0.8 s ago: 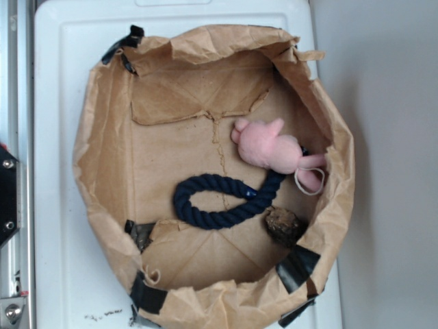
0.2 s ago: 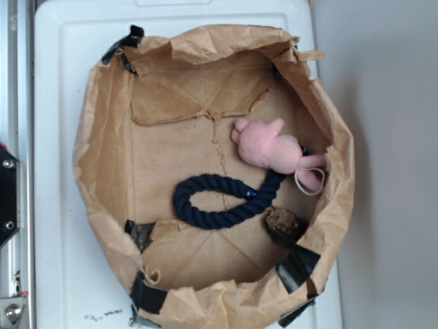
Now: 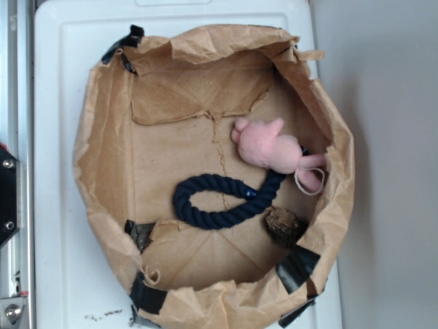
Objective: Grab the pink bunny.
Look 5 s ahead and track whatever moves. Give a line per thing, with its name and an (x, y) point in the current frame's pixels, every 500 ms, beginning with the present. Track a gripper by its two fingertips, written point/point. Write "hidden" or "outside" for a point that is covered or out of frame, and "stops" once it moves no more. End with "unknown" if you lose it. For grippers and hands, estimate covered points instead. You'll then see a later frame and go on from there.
black robot gripper: outside outside outside (169, 115)/(199, 115) (192, 122)/(220, 123) (172, 155)/(201, 156) (210, 162)/(238, 167) (186, 172)/(212, 179) (147, 188)/(174, 197) (149, 188)/(176, 196) (161, 183)/(187, 193)

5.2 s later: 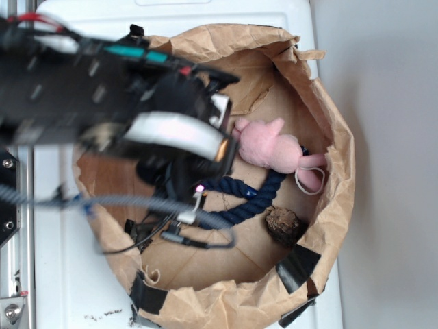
pink plush bunny: (276, 151) (276, 151) (276, 151) (276, 151) (276, 151) (276, 151) (274, 154) (271, 162) (218, 204) (235, 173) (245, 155)
dark blue rope: (231, 197) (231, 197) (231, 197) (231, 197) (231, 197) (231, 197) (227, 198) (216, 201) (172, 214) stops
black robot gripper: (166, 182)/(192, 192) (188, 170)/(216, 178) (202, 166)/(229, 173) (208, 163)/(235, 171) (224, 168)/(250, 162) (244, 173)/(268, 151) (257, 177)/(278, 146) (257, 177)/(273, 148) (204, 218)/(214, 188) (237, 192)/(249, 160) (257, 177)/(270, 143)

